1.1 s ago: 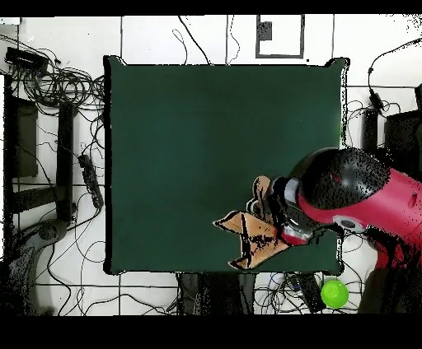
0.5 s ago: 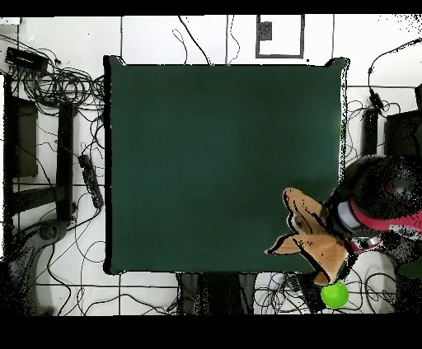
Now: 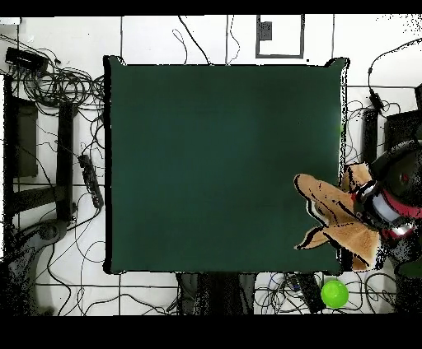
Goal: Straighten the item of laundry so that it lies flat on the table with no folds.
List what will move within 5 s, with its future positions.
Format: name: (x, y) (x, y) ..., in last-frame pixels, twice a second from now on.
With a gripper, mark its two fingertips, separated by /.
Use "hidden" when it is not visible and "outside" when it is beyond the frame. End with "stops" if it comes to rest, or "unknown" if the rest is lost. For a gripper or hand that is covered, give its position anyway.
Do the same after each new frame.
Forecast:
tan cloth towel: (343, 217) (344, 207) (329, 200) (291, 180) (267, 161) (253, 152) (250, 151) (257, 155) (266, 160) (269, 169) (264, 176)
gripper: (365, 228)/(365, 228) (375, 212)/(375, 212) (365, 205)/(365, 205) (321, 184)/(321, 184) (290, 159)/(290, 159) (272, 146)/(272, 146) (266, 143)/(266, 143) (271, 144)/(271, 144) (283, 154)/(283, 154) (287, 169)/(287, 169) (282, 178)/(282, 178)

